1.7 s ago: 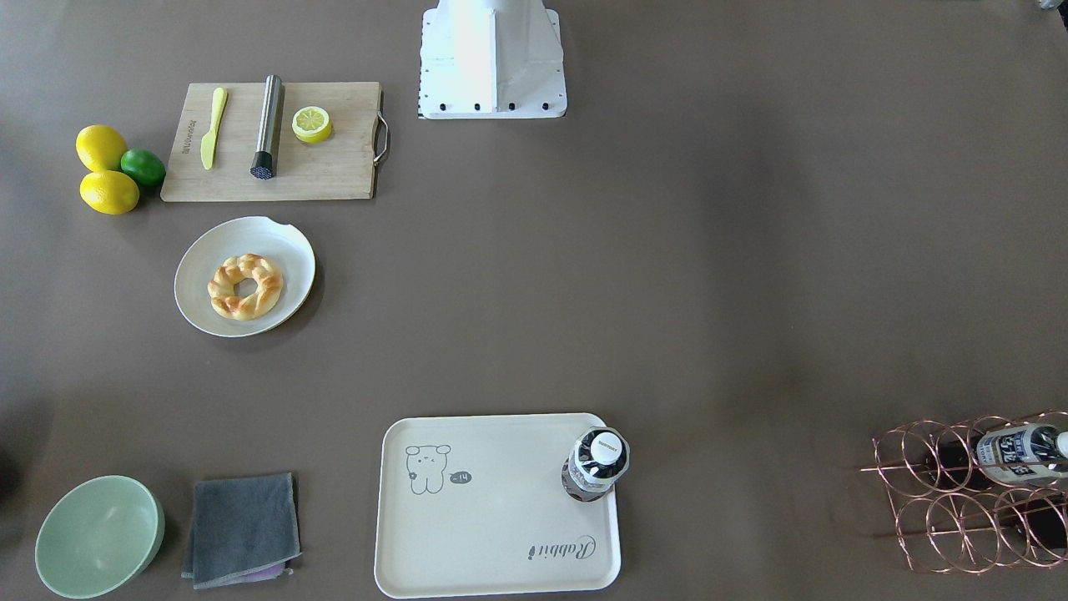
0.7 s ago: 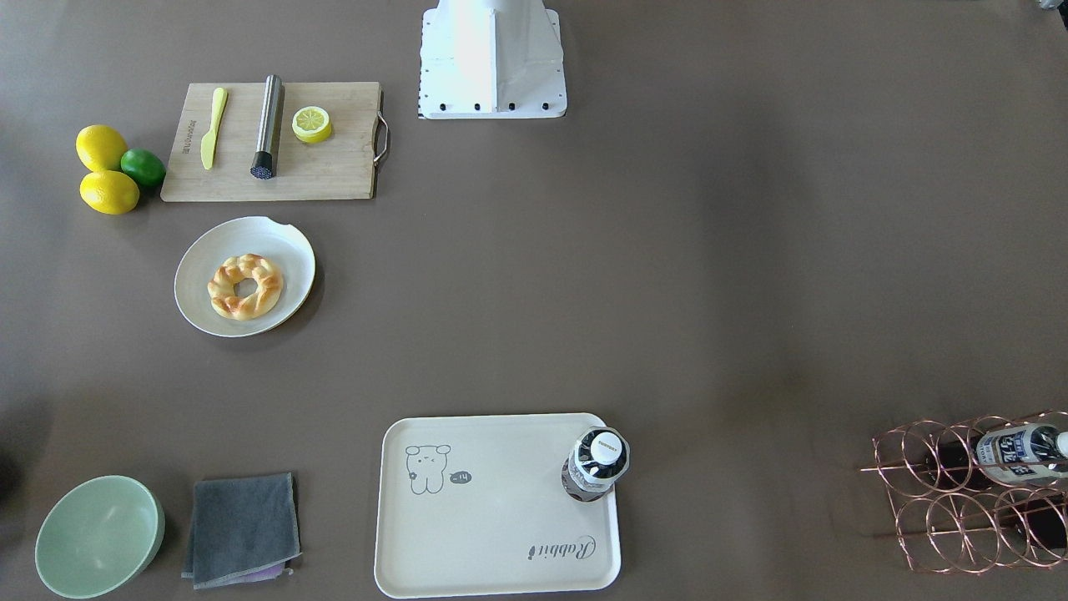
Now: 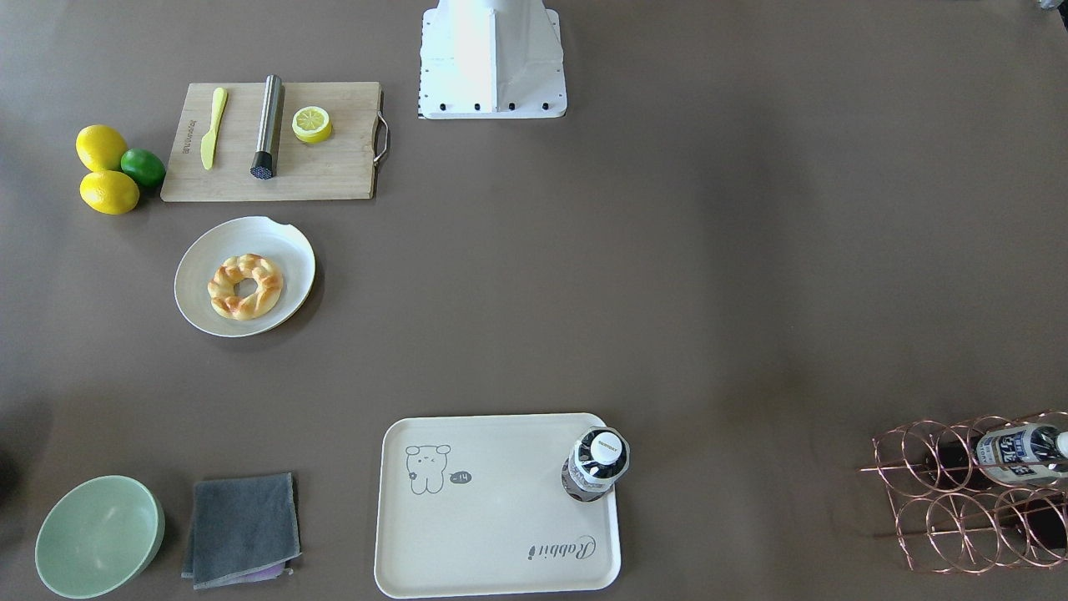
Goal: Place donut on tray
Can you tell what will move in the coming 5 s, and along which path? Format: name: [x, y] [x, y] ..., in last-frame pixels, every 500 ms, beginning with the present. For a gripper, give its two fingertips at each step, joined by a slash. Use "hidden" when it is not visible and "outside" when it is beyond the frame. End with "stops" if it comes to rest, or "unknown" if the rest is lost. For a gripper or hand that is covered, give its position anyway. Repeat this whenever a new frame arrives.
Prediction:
black robot gripper: outside outside outside outside outside outside outside [92, 247]/[79, 237] [173, 261]/[159, 253] [193, 265]/[178, 259] [203, 267]/[185, 263]

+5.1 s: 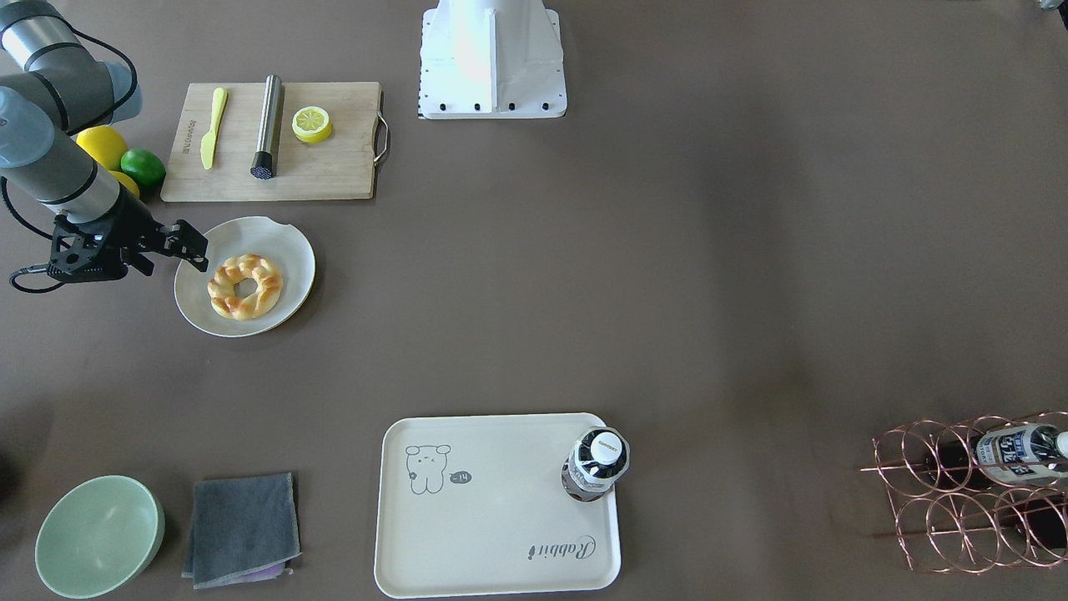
white plate: [244, 275] [239, 272] [254, 272] [284, 308] [321, 365] [377, 430] [437, 489] [451, 497] [466, 504] [476, 509] [476, 509]
golden twisted donut: [245, 287] [241, 282] [255, 283] [283, 320] [320, 378] [374, 444] [433, 502] [447, 509] [460, 515] [469, 519] [469, 519]
black robot gripper: [205, 267]/[187, 264] [193, 272]/[189, 270] [198, 267]/[193, 266] [222, 300]/[217, 298] [256, 353]/[251, 352] [312, 411]/[307, 409] [377, 460]/[371, 456] [400, 467]/[387, 459] [423, 473]/[404, 461] [402, 455]/[380, 440] [286, 382]/[268, 370]

